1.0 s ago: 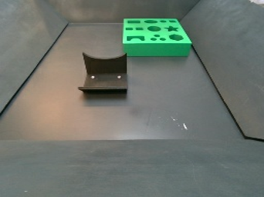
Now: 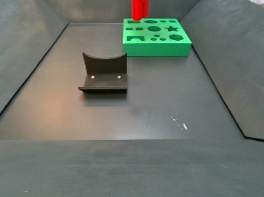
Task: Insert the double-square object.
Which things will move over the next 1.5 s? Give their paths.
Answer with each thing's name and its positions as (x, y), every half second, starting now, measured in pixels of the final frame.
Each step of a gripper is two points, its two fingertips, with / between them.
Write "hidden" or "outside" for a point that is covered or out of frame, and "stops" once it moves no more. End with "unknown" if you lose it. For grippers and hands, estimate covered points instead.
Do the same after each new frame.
red double-square peg: (140, 4) (139, 10) (136, 13) (132, 14)
robot gripper: outside (141, 7)/(137, 5) (137, 11)/(136, 8) (132, 12)/(132, 9)

